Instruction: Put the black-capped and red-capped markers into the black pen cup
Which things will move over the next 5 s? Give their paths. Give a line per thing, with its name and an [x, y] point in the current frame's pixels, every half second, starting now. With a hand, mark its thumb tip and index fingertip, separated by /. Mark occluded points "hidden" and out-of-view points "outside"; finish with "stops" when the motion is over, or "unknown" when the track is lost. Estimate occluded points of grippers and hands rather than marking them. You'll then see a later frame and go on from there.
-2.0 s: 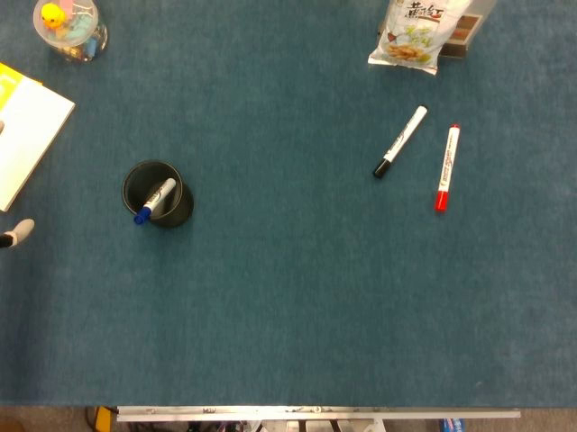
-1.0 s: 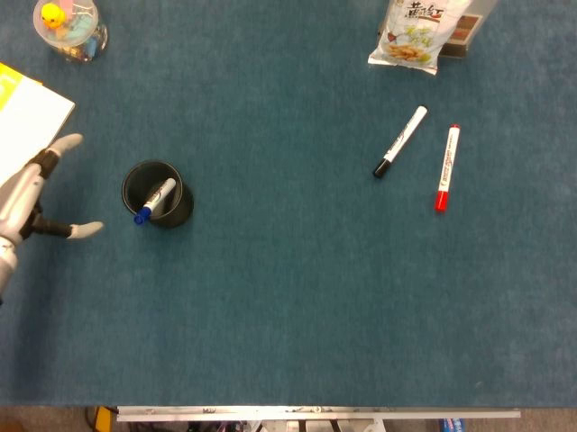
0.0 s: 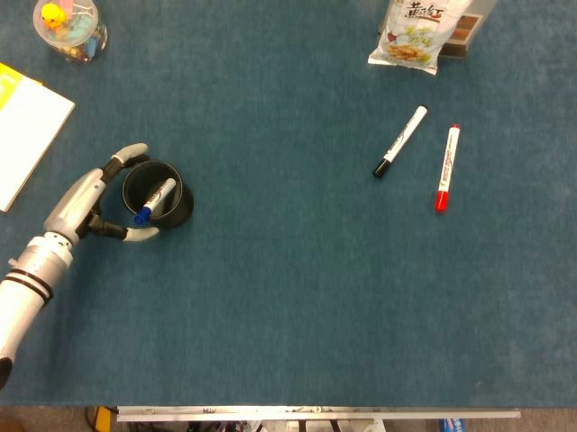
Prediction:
black pen cup: [158, 193] [158, 193] [162, 190] [172, 194] [184, 202] [175, 204] [167, 203] [164, 202] [162, 201] [160, 201] [167, 200]
blue-capped marker: [155, 201] [155, 201] [158, 198] [169, 202] [182, 212] [174, 215] [166, 215] [164, 214] [160, 212] [159, 212] [166, 211]
left robot hand: [157, 230]/[146, 147] [172, 220]/[166, 151] [178, 217]/[173, 158] [188, 223]/[187, 161] [199, 235]/[203, 171] [190, 238]/[194, 173] [182, 238]/[185, 172] [180, 237]/[183, 171] [177, 235]/[179, 169] [176, 234]/[178, 168] [183, 233]/[185, 167]
right robot hand: outside outside outside outside [435, 185]/[416, 159] [411, 178]/[391, 154] [392, 177]/[374, 155] [387, 178]/[371, 158] [386, 175]/[374, 159] [388, 171]/[378, 159] [381, 168]/[373, 156]

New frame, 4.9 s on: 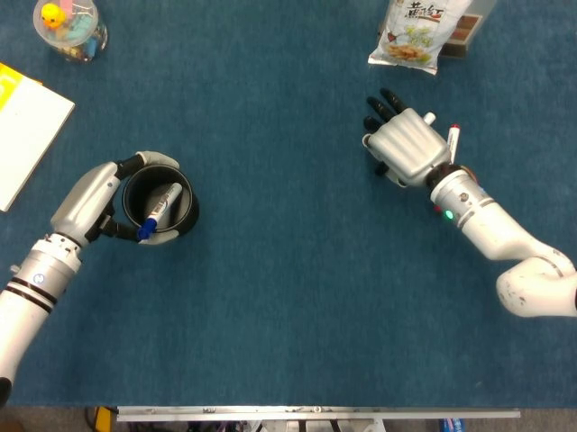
black pen cup: [160, 200] [193, 200] [235, 201] [259, 196] [261, 191] [255, 187] [240, 184] [230, 184] [227, 186] [222, 186] [217, 184]
blue-capped marker: [160, 211] [191, 211] [232, 211] [256, 205] [258, 201] [257, 203] [241, 198] [230, 197] [227, 199] [222, 199] [217, 197]
black-capped marker: [405, 144] [370, 142] [322, 163] [280, 189] [263, 192] [251, 190] [232, 188] [219, 188] [216, 190] [211, 189] [206, 188]
left robot hand: [177, 233]/[179, 166] [207, 234]/[212, 169] [247, 236]/[255, 170] [271, 229]/[278, 163] [272, 223]/[281, 158] [267, 221]/[276, 155] [253, 218]/[261, 152] [243, 217]/[251, 152] [240, 220]/[248, 155] [236, 219]/[243, 154] [230, 217]/[238, 152]
right robot hand: [387, 169]/[379, 158] [356, 165]/[352, 150] [316, 180]/[315, 163] [278, 202]/[278, 184] [262, 209]/[257, 183] [283, 211]/[257, 158] [387, 197]/[369, 162] [468, 196]/[453, 173] [483, 205]/[466, 186] [468, 201]/[450, 185] [451, 197]/[435, 185]

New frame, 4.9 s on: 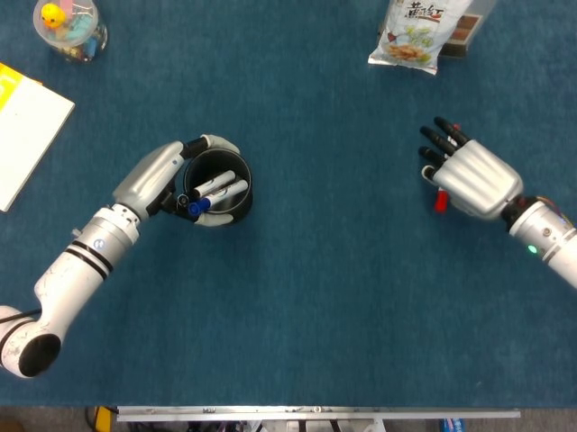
black pen cup: [218, 184] [215, 184] [213, 183] [211, 182] [217, 181] [234, 183] [251, 183] [253, 182] [248, 183] [240, 186] [234, 187]
blue-capped marker: [218, 197] [215, 197] [213, 196] [211, 195] [218, 194] [234, 195] [249, 196] [258, 197] [255, 198] [245, 200] [236, 199]
black-capped marker: [206, 188] [202, 187] [201, 187] [200, 185] [206, 185] [224, 186] [236, 189] [240, 192] [238, 193] [232, 194] [225, 193]
red-capped marker: [447, 167] [446, 167] [448, 167] [449, 165] [413, 154] [337, 147] [279, 177] [257, 184] [248, 187] [240, 190] [232, 190]
left robot hand: [231, 217]/[239, 152] [227, 217]/[235, 152] [226, 216]/[233, 151] [225, 215]/[232, 150] [231, 214]/[238, 149] [247, 216]/[255, 150] [263, 217]/[269, 150] [265, 216]/[273, 149] [260, 216]/[268, 151] [250, 218]/[259, 152] [236, 220]/[244, 139]
right robot hand: [453, 198]/[436, 185] [445, 192]/[432, 186] [447, 191]/[434, 185] [446, 186]/[435, 179] [409, 171]/[402, 158] [339, 157]/[332, 139] [283, 187]/[273, 170] [268, 205]/[243, 154] [308, 187]/[280, 117] [369, 157]/[351, 83] [402, 145]/[388, 69]

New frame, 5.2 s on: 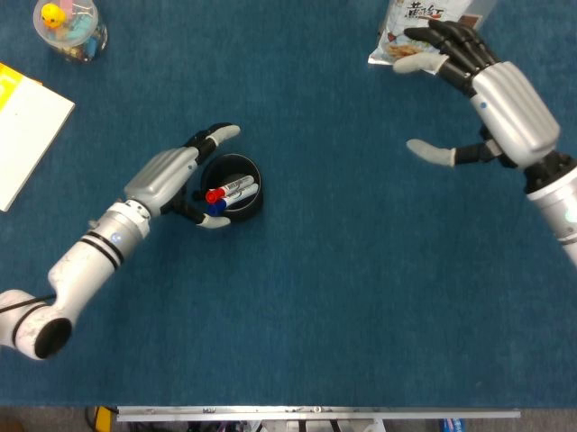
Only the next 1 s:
left robot hand: [229, 220]/[238, 130] [155, 211]/[164, 112] [66, 189]/[48, 86]
right robot hand: [408, 143]/[395, 67] [502, 142]/[495, 69] outside

